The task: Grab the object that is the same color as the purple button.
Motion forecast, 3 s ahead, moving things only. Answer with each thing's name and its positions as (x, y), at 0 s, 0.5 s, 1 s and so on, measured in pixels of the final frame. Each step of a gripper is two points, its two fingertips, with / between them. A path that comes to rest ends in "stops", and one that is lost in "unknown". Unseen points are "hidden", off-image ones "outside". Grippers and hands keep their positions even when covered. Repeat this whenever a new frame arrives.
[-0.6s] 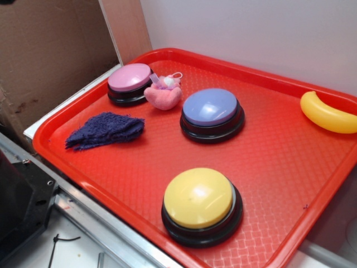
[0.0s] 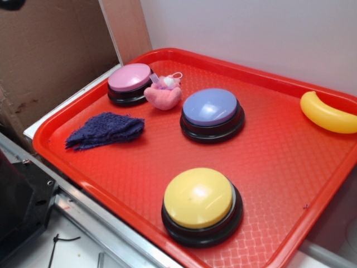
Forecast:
dark purple cloth: (106, 131) (106, 131) (106, 131) (106, 131) (109, 131) (112, 127) (114, 116)
robot's right gripper: outside/(20, 1) (18, 29)/(66, 16) (71, 83)/(114, 54) (105, 120)/(136, 91) (110, 140)/(139, 113) (125, 139)/(148, 119) (120, 126)/(137, 116)

